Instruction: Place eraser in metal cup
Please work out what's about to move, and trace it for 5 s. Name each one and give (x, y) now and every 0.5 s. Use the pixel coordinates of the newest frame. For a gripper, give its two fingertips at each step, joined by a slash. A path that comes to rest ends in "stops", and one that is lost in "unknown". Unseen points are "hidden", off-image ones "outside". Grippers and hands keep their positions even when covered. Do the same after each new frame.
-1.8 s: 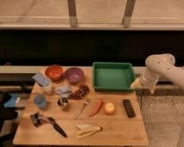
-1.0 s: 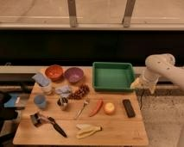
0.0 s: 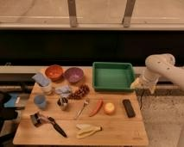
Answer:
robot's right gripper: (134, 87)/(153, 91) (134, 87)/(153, 91) (132, 90)/(152, 92) (131, 99)/(151, 99) (131, 105)/(151, 104) (129, 106)/(149, 104) (125, 108)/(144, 106) (123, 107)/(142, 104) (122, 106)/(140, 103) (125, 105)/(136, 104) (130, 104)/(131, 104)

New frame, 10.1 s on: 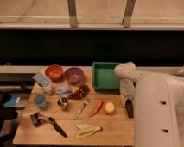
black eraser: (129, 108) (129, 108) (127, 108) (126, 108) (126, 108) (126, 108) (126, 107) (127, 102) (119, 93) (104, 85) (93, 83)
robot's right gripper: (130, 104)/(131, 104) (130, 104)/(131, 104) (128, 104)/(129, 103) (125, 104)/(126, 103) (126, 104)/(127, 103) (126, 104)/(127, 104) (126, 103)/(127, 103) (126, 99)/(127, 99) (122, 89)/(124, 88) (103, 81)/(105, 80) (89, 80)/(90, 79)

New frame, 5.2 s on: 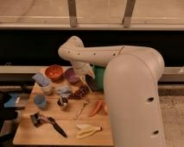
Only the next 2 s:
black eraser: (91, 83) (88, 85) (81, 88) (75, 87) (72, 88)
robot's right gripper: (90, 80)/(91, 79) (89, 81)/(90, 80) (82, 85)/(82, 85) (71, 82)/(72, 82) (67, 86)/(67, 85)

